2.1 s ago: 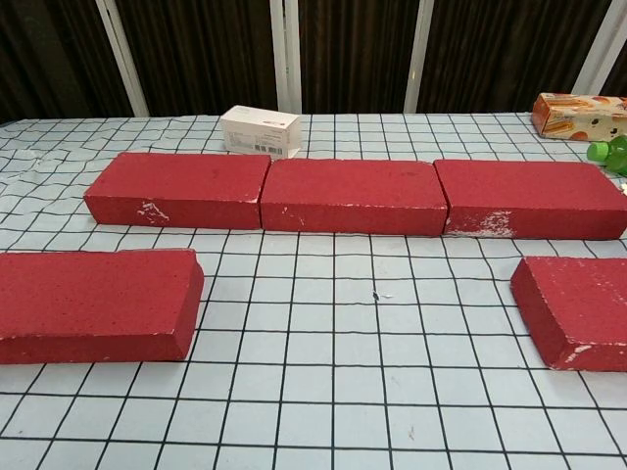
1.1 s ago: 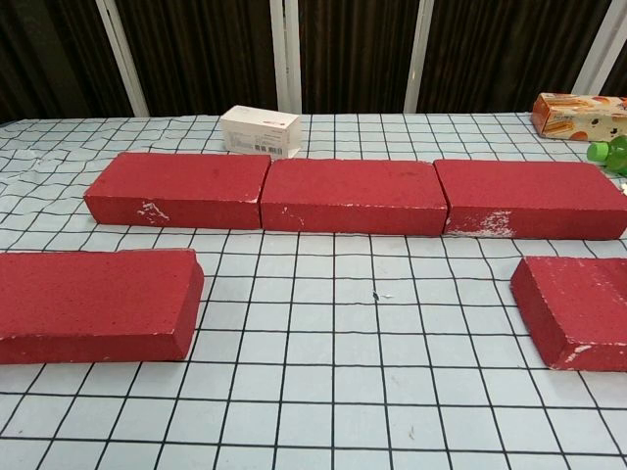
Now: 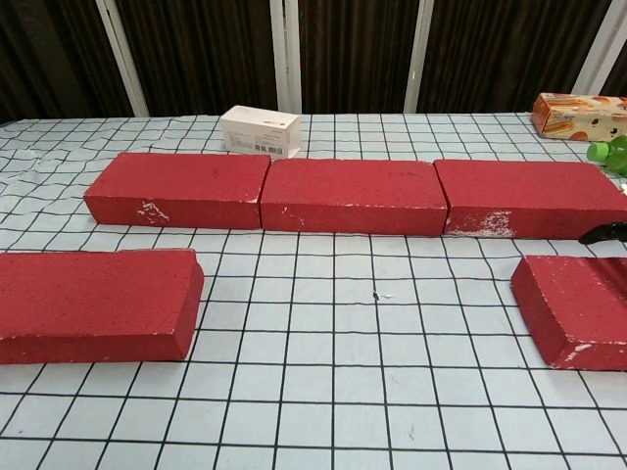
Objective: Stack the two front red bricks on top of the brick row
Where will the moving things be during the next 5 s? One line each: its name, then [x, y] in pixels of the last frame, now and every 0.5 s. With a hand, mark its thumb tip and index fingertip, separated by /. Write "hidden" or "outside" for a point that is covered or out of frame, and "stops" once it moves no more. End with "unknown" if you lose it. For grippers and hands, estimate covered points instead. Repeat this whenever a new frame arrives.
chipped red brick: [625, 312] [625, 313] [625, 262] [612, 170] [531, 119] [476, 137] [461, 150] [458, 157] [455, 161] [450, 163] [450, 160]
right robot hand: [625, 352]/[580, 241] [625, 356]/[589, 249] [625, 302]/[592, 204] [615, 203]/[578, 120] [525, 135]/[484, 76] [460, 151]/[431, 101] [448, 164]/[418, 117] [445, 171]/[417, 124] [442, 175]/[415, 128] [437, 177]/[410, 130] [436, 173]/[410, 126]

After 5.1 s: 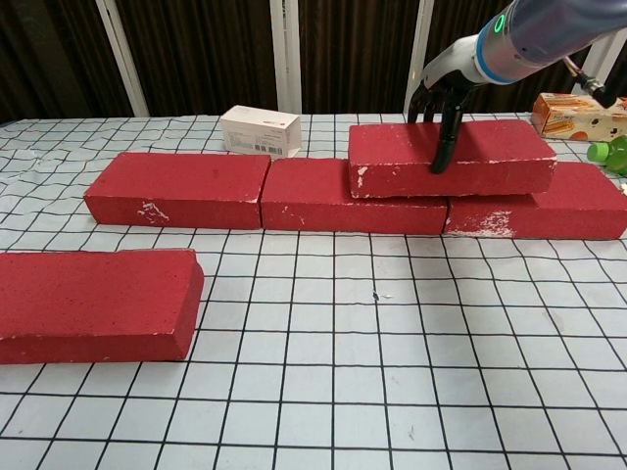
right robot hand: [436, 171]/[410, 125] [435, 174]/[411, 128] [437, 177]/[412, 131] [440, 180]/[414, 132] [445, 183]/[415, 129] [447, 174]/[413, 117] [491, 142]/[446, 73] outside outside outside outside

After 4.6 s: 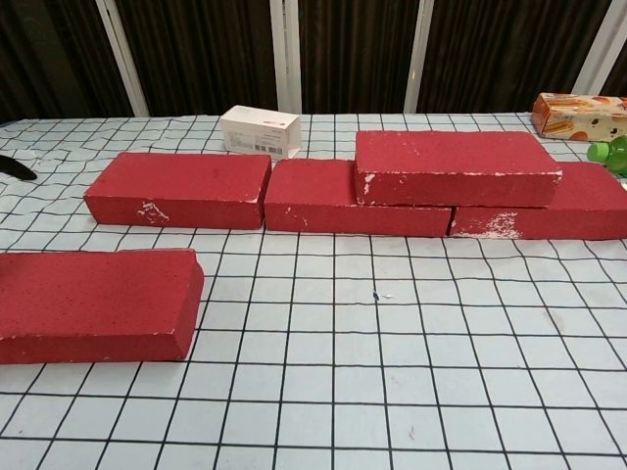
red brick: [80, 305] [80, 305] [80, 305] [81, 302] [81, 299] [91, 257] [111, 168] [148, 120] [182, 122] [203, 134] [222, 143]
left robot hand: [0, 274]/[35, 177] [11, 337]/[96, 234] [25, 348]/[112, 246] [27, 339]/[106, 240] [29, 336]/[103, 246] [46, 291]/[109, 208] [75, 191]/[130, 121] [121, 139]/[165, 78] [158, 141]/[196, 84] [178, 151]/[216, 95] [196, 159]/[235, 104]

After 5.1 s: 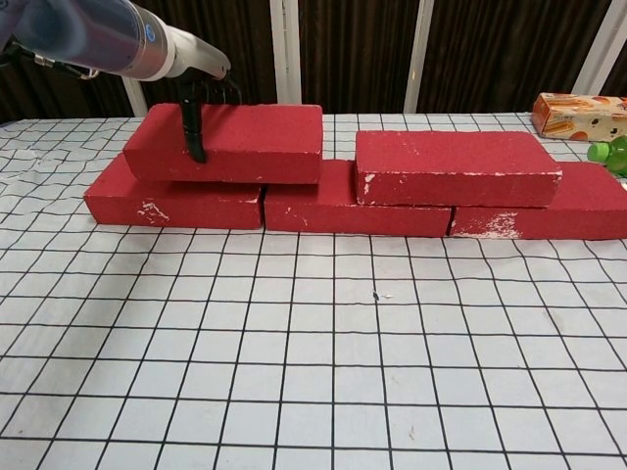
red brick: [226, 144] [239, 151] [246, 150] [254, 154] [257, 156] [259, 158] stops
left robot hand: [201, 161]/[239, 106] [213, 167]/[248, 113] [222, 168]/[257, 113] [228, 172]/[264, 117] [231, 173]/[267, 118] [233, 175]/[267, 120] [235, 177]/[268, 123] stops

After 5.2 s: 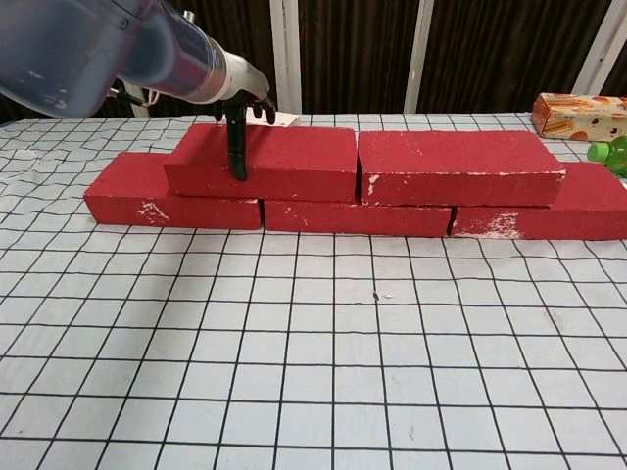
red brick: [263, 163] [263, 163] [263, 163] [263, 163] [263, 163] [263, 163] [263, 163] [265, 163] [267, 164] [270, 164] [275, 164]
left robot hand: [241, 179]/[271, 123] [187, 144]/[219, 87] [111, 139]/[145, 87] [95, 171]/[132, 123] [113, 191]/[152, 143] [126, 198]/[166, 147] [138, 203]/[178, 148] [144, 205]/[182, 149] [145, 205]/[183, 149] [148, 204]/[186, 148] [152, 204]/[190, 148]

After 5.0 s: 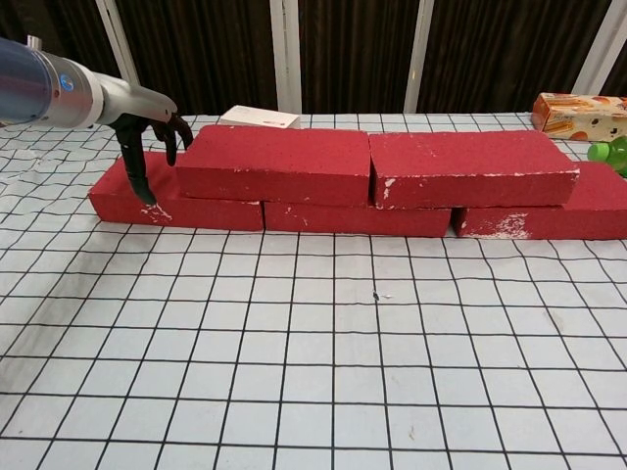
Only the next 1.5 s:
left robot hand: [152, 204]/[190, 148] [111, 192]/[151, 131] [70, 183]/[110, 96] outside

